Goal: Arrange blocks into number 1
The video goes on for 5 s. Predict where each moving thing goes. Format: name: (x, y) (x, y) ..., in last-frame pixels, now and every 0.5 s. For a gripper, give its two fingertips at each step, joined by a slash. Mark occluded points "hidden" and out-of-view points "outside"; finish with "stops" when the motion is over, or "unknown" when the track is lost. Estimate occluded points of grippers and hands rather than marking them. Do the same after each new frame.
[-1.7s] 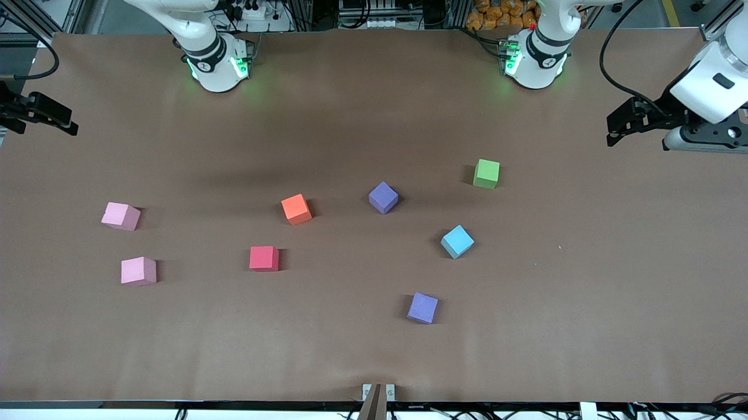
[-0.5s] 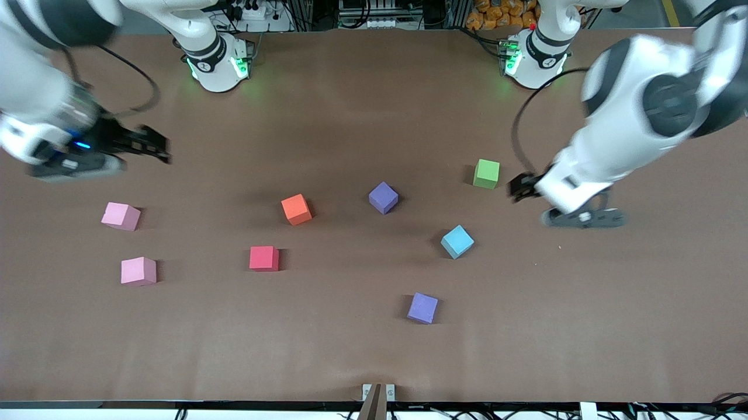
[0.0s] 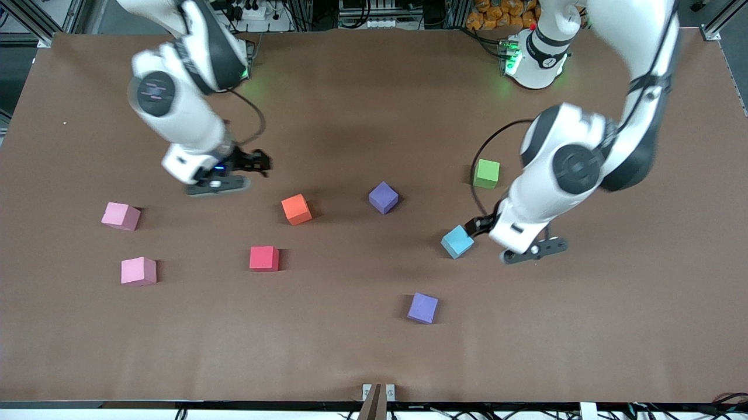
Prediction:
orange block: (297, 209) (297, 209) (297, 210) (297, 210) (298, 210) (320, 185) (351, 147) (375, 116) stops
light blue block: (457, 241) (457, 241) (457, 241) (457, 241) (457, 241) (457, 241) (457, 241) (450, 240) (427, 226) (409, 209) (391, 183)
robot's left gripper: (474, 235)/(510, 226) (444, 256)/(472, 241) (443, 266)/(466, 245) (451, 252)/(473, 229) (450, 251)/(470, 228) (451, 250)/(470, 228) (453, 247)/(467, 232) (443, 245)/(457, 233) (415, 228)/(431, 219) (397, 210)/(414, 201) (372, 181)/(390, 176)
robot's right gripper: (228, 180)/(263, 175) (260, 192)/(292, 187) (269, 205)/(299, 200) (275, 210)/(304, 204) (281, 212)/(304, 207) (311, 184)/(329, 184) (350, 130)/(368, 132) (365, 114)/(383, 113) (364, 115)/(382, 115) (348, 124)/(377, 125) (312, 132)/(345, 131)

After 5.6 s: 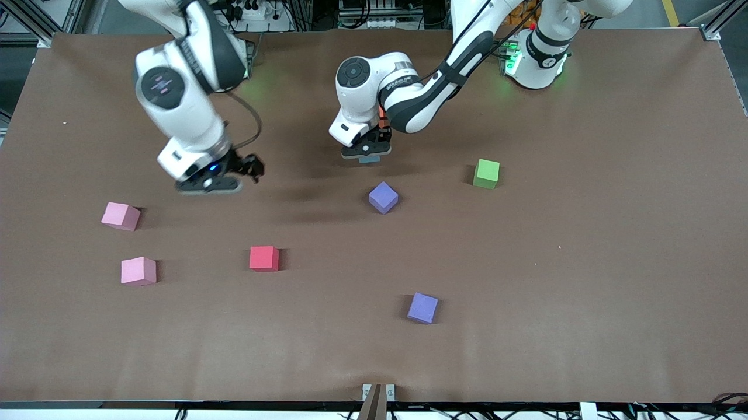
light blue block: (369, 150) (373, 147) (372, 142) (373, 138) (373, 136) hidden hidden hidden hidden hidden (373, 135)
red block: (264, 259) (264, 259) (264, 259) (264, 259) (260, 260) (246, 260) (234, 249) (232, 245) (234, 245) stops
robot's left gripper: (358, 151)/(376, 149) (365, 149)/(383, 148) (362, 142)/(379, 142) (364, 137)/(381, 138) (361, 133)/(384, 134) (354, 155)/(383, 151) (365, 191)/(391, 176) (370, 204)/(392, 185) (375, 209)/(396, 194) (375, 206)/(391, 197) (356, 177)/(372, 173)
robot's right gripper: (220, 180)/(256, 179) (217, 224)/(249, 223) (229, 244)/(261, 244) (244, 253)/(275, 252) (245, 261)/(268, 261) (237, 266)/(259, 267) (220, 247)/(243, 249) (221, 244)/(244, 246) (222, 244)/(245, 245) (226, 241)/(249, 244) (226, 239)/(249, 244)

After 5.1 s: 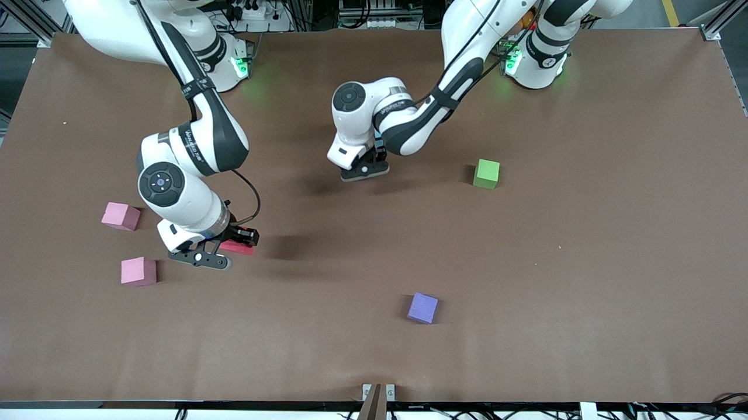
red block: (238, 241) (238, 241) (243, 238) (245, 236) (247, 234) (247, 234) (254, 233) (295, 225) (346, 202) (370, 185) (374, 178)
robot's left gripper: (355, 172)/(371, 169) (362, 161)/(379, 160) (359, 156)/(376, 155) (362, 155)/(379, 155) (357, 153)/(384, 152) (398, 196)/(428, 188) (456, 207)/(486, 196) (497, 193)/(530, 190) (476, 171)/(507, 174) (467, 165)/(496, 169) (468, 167)/(498, 171)
robot's right gripper: (227, 239)/(249, 243) (228, 239)/(250, 243) (232, 237)/(254, 241) (234, 233)/(256, 237) (234, 232)/(257, 236) (235, 232)/(257, 236) (238, 231)/(261, 235) (287, 221)/(308, 225) (335, 204)/(356, 206) (359, 190)/(379, 189) (360, 182)/(380, 181)

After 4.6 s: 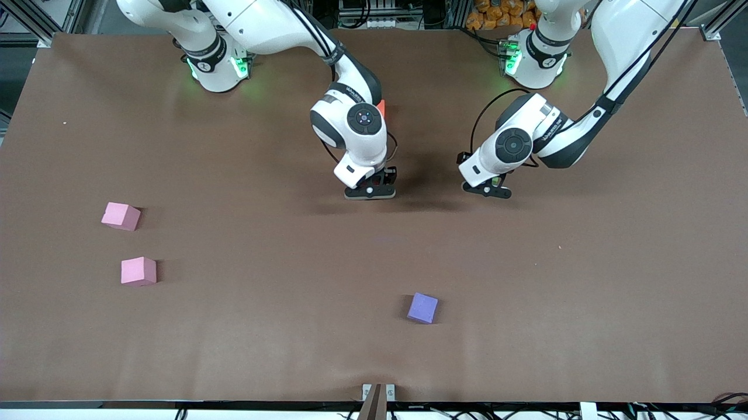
green block: (486, 174) hidden hidden hidden hidden hidden hidden hidden (427, 212) (409, 210) (389, 203)
robot's left gripper: (466, 164)/(496, 169) (469, 168)/(498, 172) (473, 169)/(504, 173) (475, 169)/(505, 174) (475, 168)/(502, 174) (481, 174)/(498, 177) (481, 192)/(498, 192) (459, 211)/(476, 211) (413, 211)/(429, 210) (393, 204)/(409, 203) (374, 194)/(390, 193)
robot's right gripper: (360, 188)/(380, 187) (360, 182)/(380, 181) (361, 176)/(380, 175) (364, 172)/(383, 171) (364, 171)/(383, 169) (362, 169)/(383, 169) (352, 171)/(382, 173) (296, 197)/(331, 200) (195, 238)/(229, 245) (131, 249)/(166, 257) (57, 242)/(99, 251)

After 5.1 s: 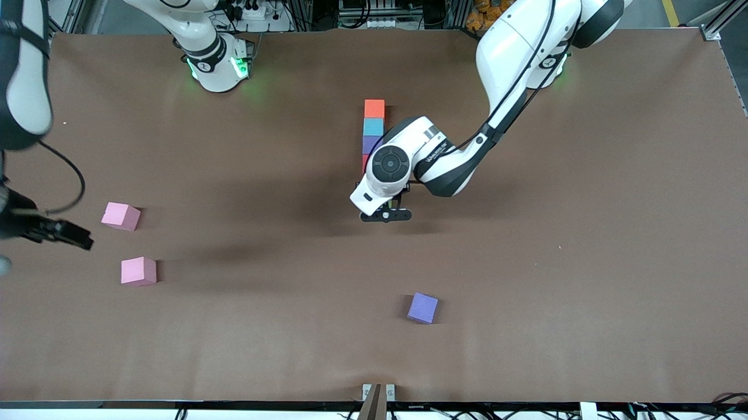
green block: (386, 202) (378, 196) (375, 191) (375, 191) (376, 190) (374, 187) hidden hidden (373, 186) stops
robot's left gripper: (372, 194)/(388, 193) (364, 191)/(379, 190) (361, 187)/(376, 186) (362, 187)/(377, 186) (366, 187)/(381, 186) (365, 185)/(381, 184) (362, 189)/(392, 187) (408, 232)/(441, 223) (496, 259)/(533, 244) (572, 242)/(613, 227) (605, 179)/(653, 174)
robot's right gripper: (46, 239)/(90, 246) (14, 183)/(67, 184) (38, 159)/(89, 158) (44, 153)/(95, 151) (43, 154)/(94, 151) (51, 154)/(100, 151) (55, 153)/(102, 150) (59, 155)/(106, 153) stops

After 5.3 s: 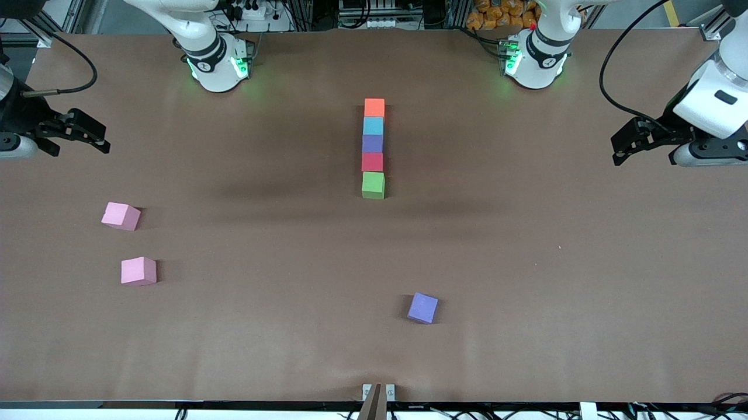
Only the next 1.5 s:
robot's left gripper: (617, 163)/(669, 161) (608, 142)/(661, 143) (601, 135)/(653, 137) (602, 135)/(653, 136)

